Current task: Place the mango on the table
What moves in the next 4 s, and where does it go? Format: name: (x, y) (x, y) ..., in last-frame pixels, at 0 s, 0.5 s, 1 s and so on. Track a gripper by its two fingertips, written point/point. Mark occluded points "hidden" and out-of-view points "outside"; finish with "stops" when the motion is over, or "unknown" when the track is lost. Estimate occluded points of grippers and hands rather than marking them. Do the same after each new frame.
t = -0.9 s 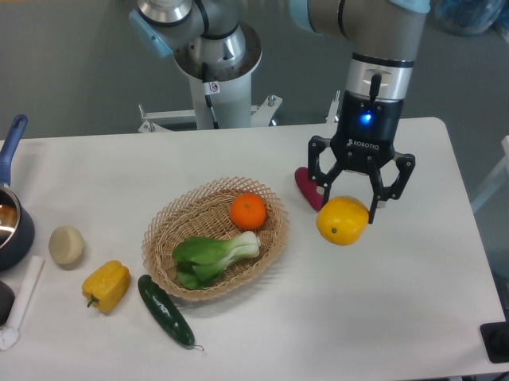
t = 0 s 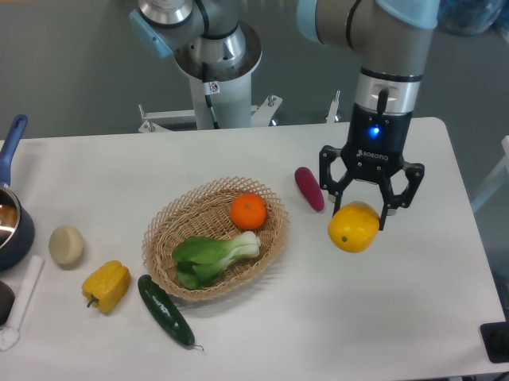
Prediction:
yellow mango: (354, 226) (373, 229) (387, 237) (391, 257) (386, 289) (382, 298) (381, 302) (375, 304) (374, 305)
gripper: (368, 227)/(342, 220) (389, 227)/(364, 220) (402, 240)/(380, 233) (403, 255)/(382, 248) (400, 290)/(378, 287) (394, 293)/(369, 288) (401, 296)/(369, 290) (423, 299)/(375, 290) (484, 262)/(420, 259)

